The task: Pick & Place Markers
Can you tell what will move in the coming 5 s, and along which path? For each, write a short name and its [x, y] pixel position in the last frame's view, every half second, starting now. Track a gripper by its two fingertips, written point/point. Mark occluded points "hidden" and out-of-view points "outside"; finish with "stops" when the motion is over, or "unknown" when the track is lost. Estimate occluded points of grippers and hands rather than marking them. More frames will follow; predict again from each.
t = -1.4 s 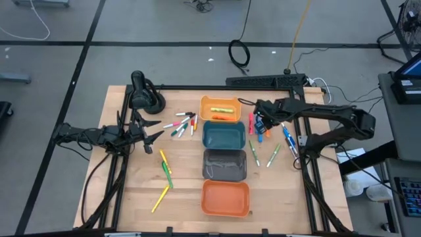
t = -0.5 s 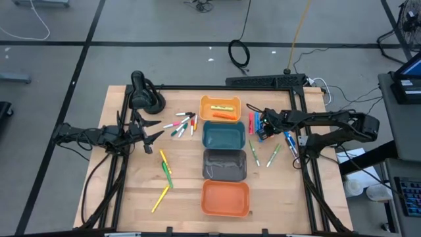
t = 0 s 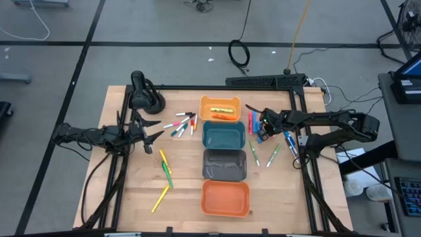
orange highlighter: hidden hidden [241, 105] [233, 106] [226, 110] stops
robot's right gripper: [268, 129]/[269, 128] [262, 120]/[264, 119] [245, 109]/[246, 108] [230, 103]/[231, 102] [227, 114]/[228, 113] [225, 115]/[227, 113] [226, 115]/[228, 111] [246, 114]/[249, 111] [263, 126]/[267, 123] [261, 128]/[264, 126] [259, 133]/[262, 131]

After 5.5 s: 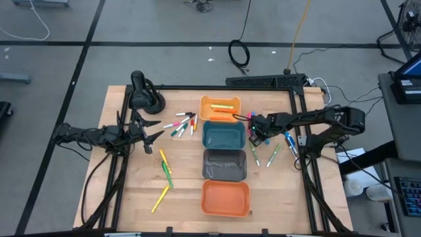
blue highlighter: [262, 134] [264, 132] [252, 121] [240, 111] [223, 105] [220, 108] [216, 111] stops
robot's right gripper: [261, 134]/[263, 132] [260, 128]/[262, 127] [249, 124]/[250, 123] [241, 114]/[242, 113] [221, 102]/[222, 100] [218, 109]/[219, 108] [217, 111]/[220, 107] [239, 114]/[242, 111] [249, 122]/[252, 119] [246, 124]/[249, 121] [244, 126]/[249, 121]

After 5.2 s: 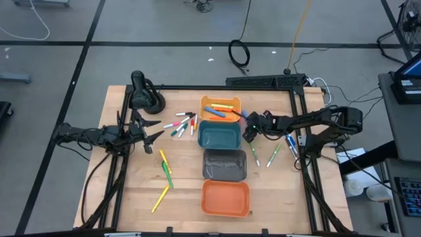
blue highlighter: [249, 120] [250, 119] [248, 120] [241, 114] [235, 109] [229, 105] [223, 108] [221, 111] [224, 111] stops
robot's right gripper: [246, 126]/[251, 121] [252, 128]/[255, 126] [255, 126]/[256, 125] [252, 113]/[254, 112] [242, 114]/[243, 113] [231, 105]/[232, 104] [222, 110]/[223, 108] [229, 113]/[229, 111] [228, 113]/[230, 110] [233, 113]/[237, 108] [243, 124]/[246, 120]

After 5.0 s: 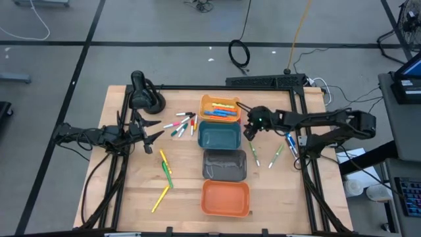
pink highlighter: [246, 126] [247, 127] [248, 127] [247, 126] [247, 124] [247, 124] [248, 125] [249, 125] [249, 123] [254, 115] [262, 104]
green pen: [276, 156] [279, 158] [281, 160] [283, 161] stops
robot's right gripper: [243, 124]/[246, 120] [241, 131]/[243, 126] [237, 131]/[240, 125] [243, 127]/[247, 123] [238, 129]/[241, 124] [236, 128]/[238, 123] [242, 121]/[245, 117] [237, 122]/[239, 117] [236, 120]/[236, 120] [238, 123]/[238, 123] [250, 108]/[253, 105]

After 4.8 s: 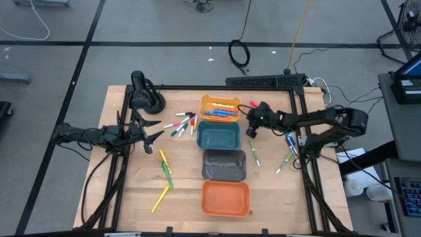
pink highlighter: [259, 108] [268, 97] [271, 96] hidden [272, 96] [271, 98] [265, 100] [245, 101] [226, 103] [223, 109] [221, 112]
robot's right gripper: [245, 116]/[246, 115] [261, 100]/[267, 96] [264, 101]/[269, 97] [255, 97]/[259, 93] [269, 92]/[275, 90] [267, 98]/[272, 95] [263, 103]/[264, 102] [244, 97]/[244, 96] [224, 104]/[225, 102] [223, 112]/[226, 104] [256, 129]/[261, 123]

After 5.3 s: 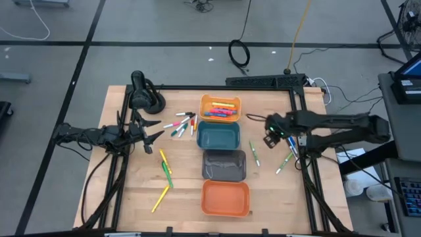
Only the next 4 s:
green pen: [284, 163] [284, 163] [284, 163] [284, 163] [280, 160] [275, 157] [271, 155] hidden hidden
blue and white pen: [287, 134] [287, 134] [287, 134] [287, 134] hidden hidden hidden [279, 139] [279, 139]
robot's right gripper: [273, 135]/[279, 130] [278, 131]/[284, 129] [277, 125]/[282, 124] [288, 126]/[289, 126] [273, 128]/[274, 127] [254, 134]/[255, 134] [250, 145]/[250, 145] [253, 144]/[253, 144] [250, 148]/[253, 144]

